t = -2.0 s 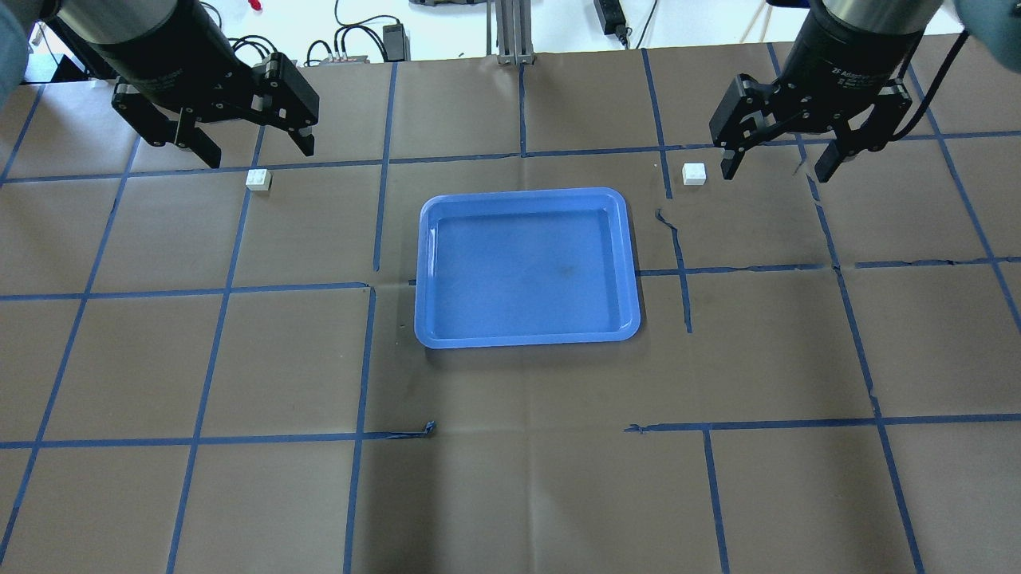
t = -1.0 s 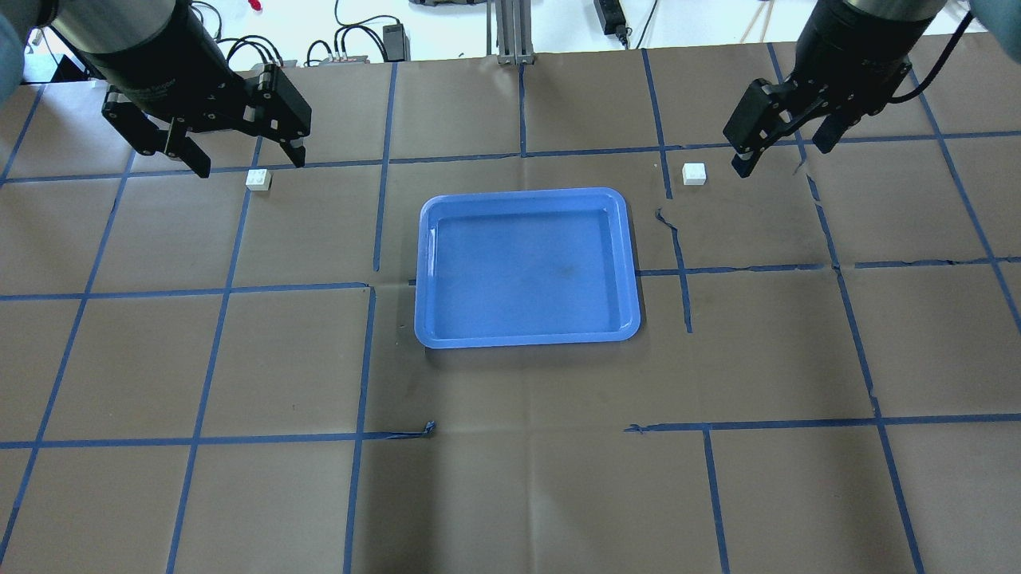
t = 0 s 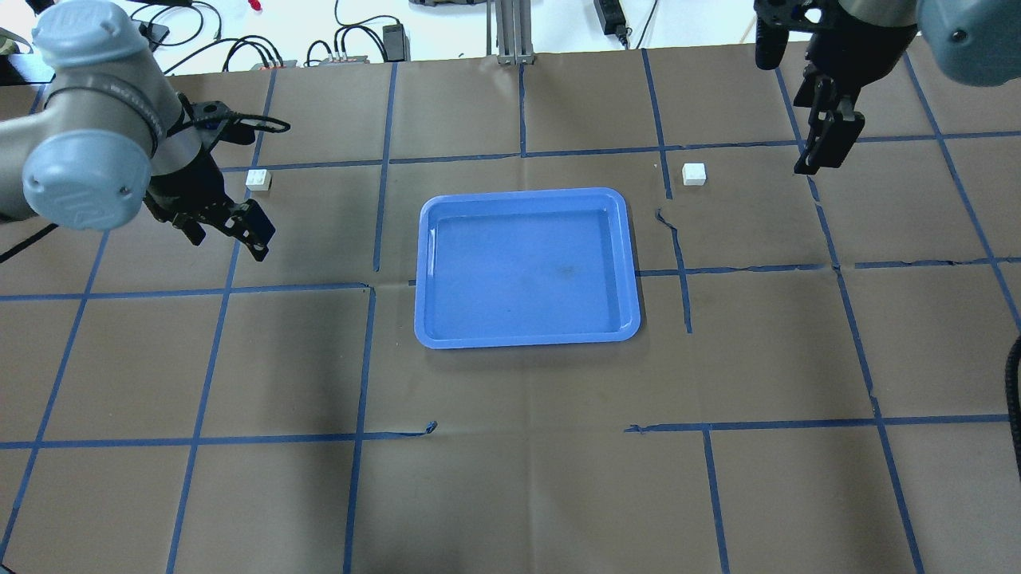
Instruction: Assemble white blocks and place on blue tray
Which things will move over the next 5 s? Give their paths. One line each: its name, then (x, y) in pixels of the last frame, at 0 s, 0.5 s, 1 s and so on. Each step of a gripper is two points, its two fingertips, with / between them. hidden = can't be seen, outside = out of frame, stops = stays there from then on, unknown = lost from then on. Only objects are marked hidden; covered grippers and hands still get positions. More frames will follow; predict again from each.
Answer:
white block: (258, 180) (258, 180) (258, 180) (258, 180) (258, 180) (258, 180) (258, 180) (258, 183) (318, 192) (381, 201) (438, 216)
white block: (694, 174) (694, 174) (694, 174) (694, 174) (694, 174) (694, 174) (694, 174) (694, 174) (700, 160) (707, 145) (710, 142)
robot's left gripper: (204, 240)/(263, 253) (200, 223)/(239, 253) (210, 187)/(223, 230) (233, 183)/(235, 226) (242, 163)/(235, 206) (252, 153)/(245, 195) (259, 160)/(251, 201) (262, 177)/(258, 196) (272, 163)/(268, 179) (359, 177)/(354, 194) (452, 214)/(448, 232)
robot's right gripper: (802, 169)/(802, 108) (787, 129)/(783, 72) (752, 120)/(742, 72) (735, 162)/(721, 119) (715, 189)/(704, 147) (709, 197)/(699, 155) (705, 196)/(697, 159) (703, 190)/(697, 161) (700, 183)/(697, 167) (708, 164)/(704, 146) (720, 147)/(716, 128)

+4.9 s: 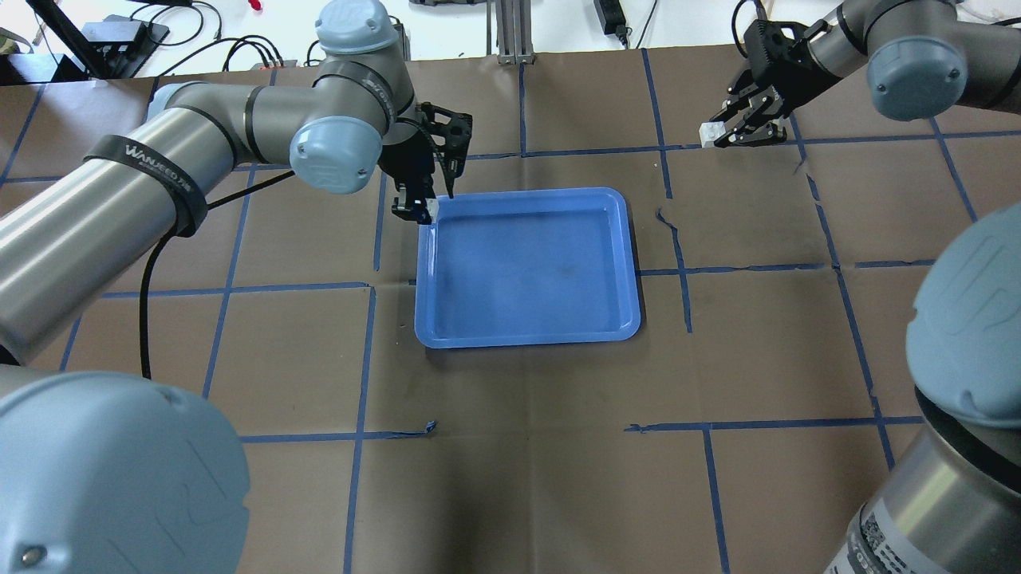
white block: (428, 207) (469, 241) (510, 274) stops
white block: (712, 134) (704, 168) (697, 202) (691, 212) (685, 209) (660, 203) (615, 205) (566, 234) (548, 257) (538, 270) (534, 272)
robot's left gripper: (430, 204)/(426, 222) (503, 236)/(501, 254) (512, 264)/(510, 282) (511, 260)/(508, 293) (501, 234)/(498, 284) (418, 210)/(421, 264) (326, 215)/(341, 274) (283, 211)/(334, 252) (266, 203)/(347, 204) (265, 201)/(349, 190) (258, 197)/(343, 184)
robot's right gripper: (718, 146)/(714, 127) (714, 181)/(709, 161) (704, 213)/(698, 193) (698, 222)/(693, 202) (691, 219)/(687, 199) (672, 215)/(668, 195) (619, 218)/(617, 198) (570, 244)/(571, 225) (552, 268)/(553, 249) (542, 281)/(542, 262) (537, 287)/(537, 268)

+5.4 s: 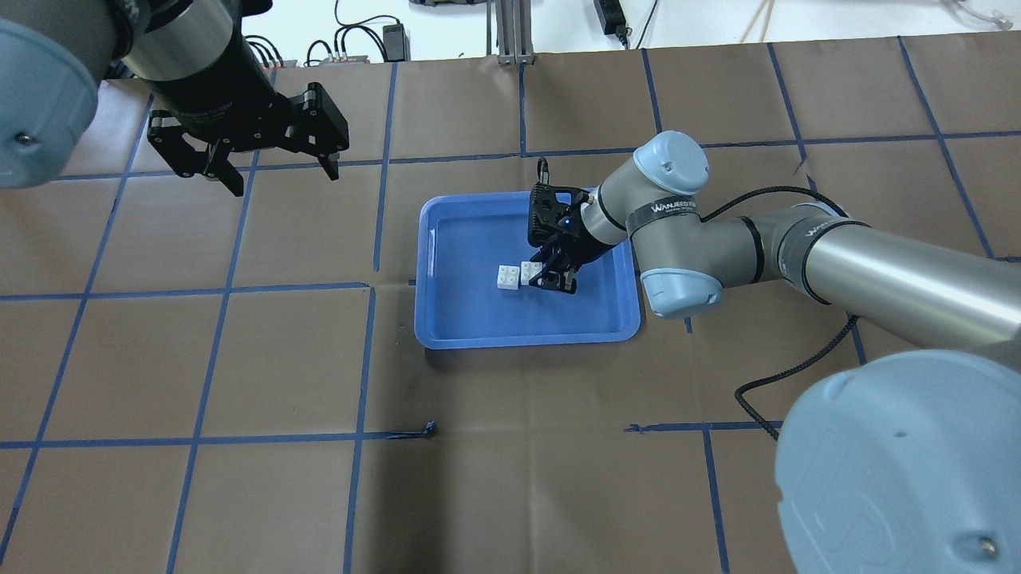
robot's left gripper: (247, 188)/(332, 172) (249, 166)/(335, 150) (243, 162)/(329, 145) (238, 161)/(325, 144) stops

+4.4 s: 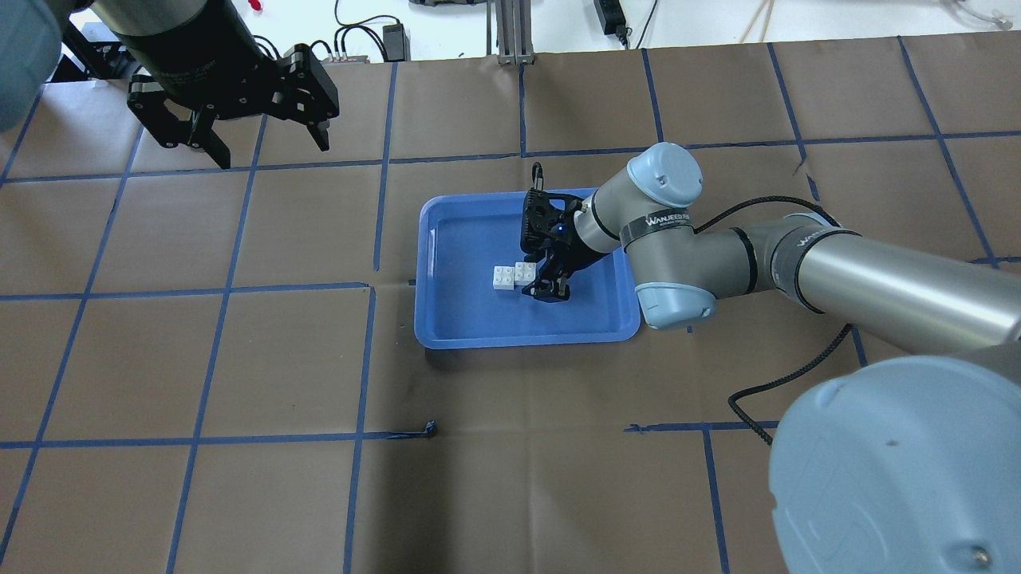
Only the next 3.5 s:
robot's right gripper: (528, 292)/(530, 263) (528, 292)/(531, 263) (529, 294)/(532, 265) (532, 284)/(536, 242) (563, 228)/(575, 178) (643, 160)/(689, 125) (727, 134)/(811, 131) (738, 151)/(832, 164)

